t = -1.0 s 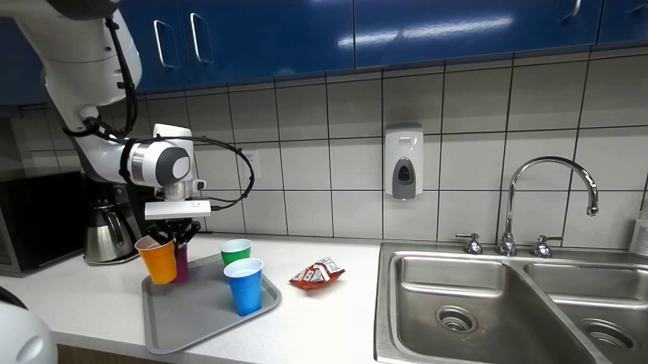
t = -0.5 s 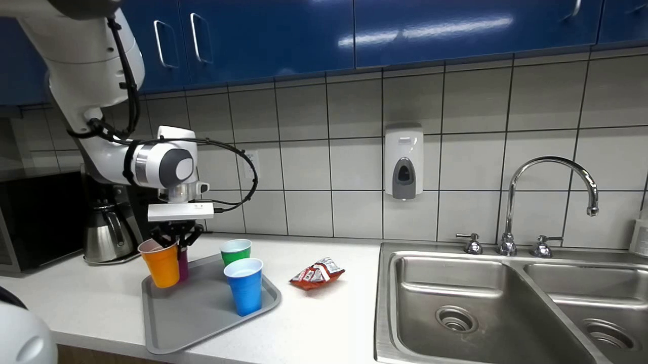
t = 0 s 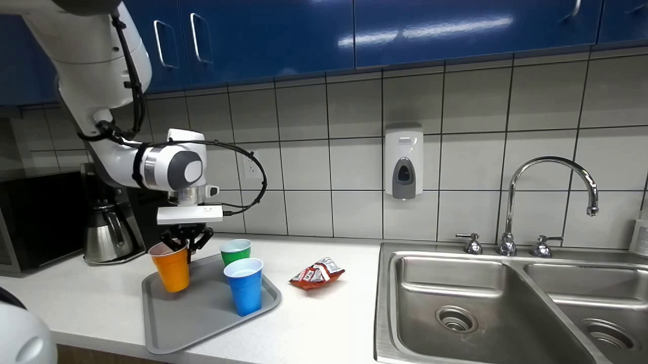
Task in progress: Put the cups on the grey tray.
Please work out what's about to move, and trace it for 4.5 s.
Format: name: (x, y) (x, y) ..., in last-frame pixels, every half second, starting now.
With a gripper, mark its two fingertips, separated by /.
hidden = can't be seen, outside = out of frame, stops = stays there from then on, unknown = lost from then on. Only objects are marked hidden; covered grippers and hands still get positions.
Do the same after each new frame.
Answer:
orange plastic cup: (171, 267) (172, 275) (172, 280) stops
gripper: (189, 262)/(188, 262) (190, 269)/(188, 270) (190, 274)/(189, 274) (199, 275)/(183, 278) (209, 269)/(174, 276) (210, 253)/(174, 261) (211, 235)/(175, 243) (224, 224)/(189, 233) (229, 228)/(193, 235) (233, 228)/(197, 235)

